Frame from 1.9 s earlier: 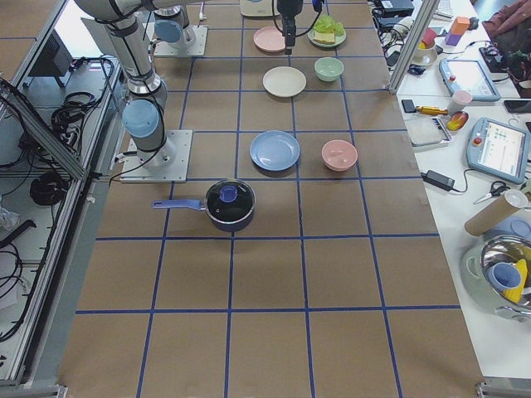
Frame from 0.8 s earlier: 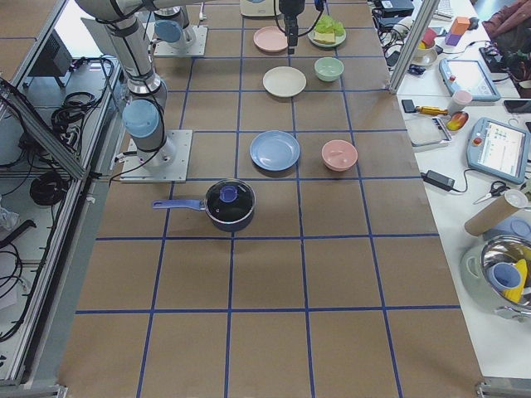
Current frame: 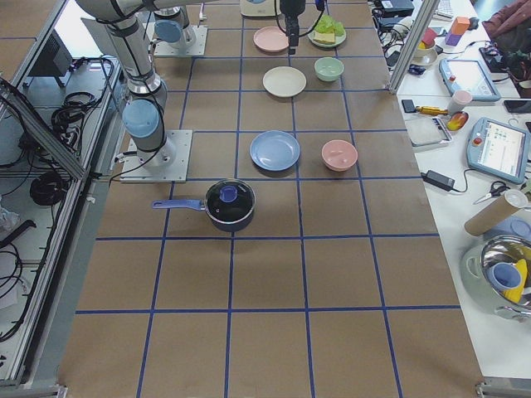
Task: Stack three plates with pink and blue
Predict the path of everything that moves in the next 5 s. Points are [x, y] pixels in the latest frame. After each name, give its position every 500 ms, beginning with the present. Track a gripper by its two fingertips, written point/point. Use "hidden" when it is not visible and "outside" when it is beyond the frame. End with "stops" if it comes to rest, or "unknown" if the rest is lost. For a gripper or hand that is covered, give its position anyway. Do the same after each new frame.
pink plate: [271, 39] [271, 39] [271, 39] [271, 39] [271, 39] [271, 39] [271, 39] [271, 39] [274, 40] [280, 42] [286, 45]
robot's left gripper: outside outside outside outside [282, 6]/[287, 17] [275, 33]/[279, 44] [270, 43]/[274, 53] [272, 49]/[272, 51] [273, 47]/[273, 47] [279, 46]/[279, 46] [283, 52]/[283, 52]
robot's right gripper: [290, 37]/[292, 54] [289, 38]/[292, 55] [291, 40]/[294, 56] [291, 41]/[294, 57] [292, 44]/[295, 60] [294, 58]/[298, 75] [296, 80]/[300, 97] [292, 111]/[296, 128] [284, 132]/[287, 148] [280, 144]/[284, 160] [280, 152]/[282, 166]

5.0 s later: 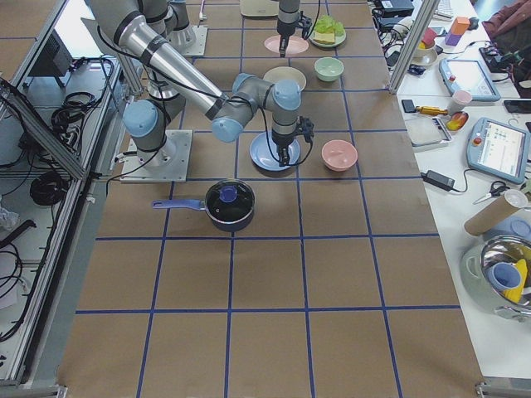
pink plate: [286, 45] [286, 56] [286, 67] [285, 76] stops
blue plate: [275, 150] [275, 150] [275, 150] [275, 150] [275, 150] [275, 150] [275, 150] [277, 149] [279, 146] [284, 136] [288, 126]
robot's left gripper: [283, 52]/[283, 52] [283, 72]/[283, 73] [282, 81]/[281, 82] [282, 86]/[281, 86] [290, 76]/[288, 85] [298, 40]/[296, 53] outside/[300, 1] outside outside stops
robot's right gripper: [280, 152]/[282, 166] [281, 156]/[283, 167] [286, 161]/[287, 172] [290, 165]/[290, 176] [287, 163]/[286, 175] [284, 163]/[285, 174] [281, 164]/[282, 173] [280, 166]/[281, 171] [282, 167]/[282, 168] [284, 159]/[284, 160] [288, 146]/[288, 147]

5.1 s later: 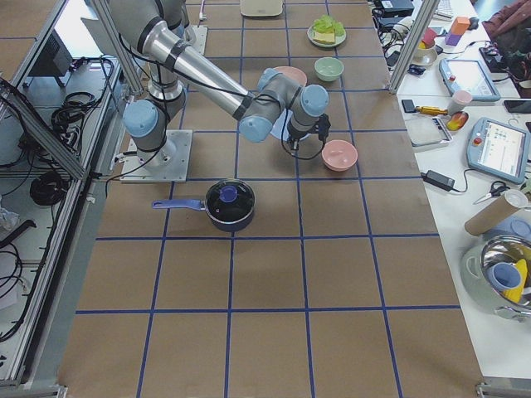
blue plate: [290, 124] [294, 105] [299, 85] [297, 75] [294, 72] [291, 74] [287, 77] stops
robot's right gripper: [290, 141]/[290, 142] [296, 117]/[296, 118] [298, 97]/[298, 98] [295, 87]/[295, 88] [293, 83]/[293, 84] [289, 88]/[289, 89] [288, 89]/[288, 90] [287, 87]/[287, 88] [286, 88]/[286, 89] [287, 89]/[287, 91] [289, 81]/[287, 93]

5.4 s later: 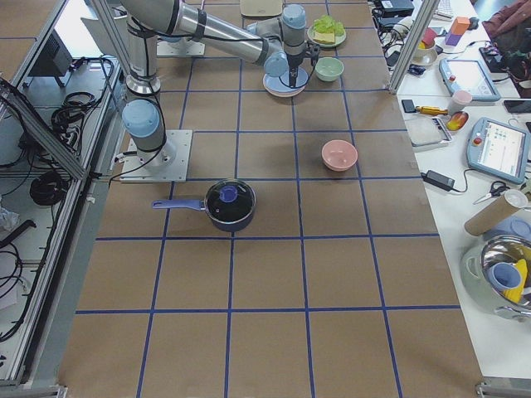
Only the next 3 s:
robot's right gripper: [295, 70]/[293, 87] [301, 65]/[302, 81] [302, 62]/[305, 76] [295, 54]/[299, 69] [287, 46]/[291, 62] [281, 42]/[284, 59] [280, 43]/[284, 59]

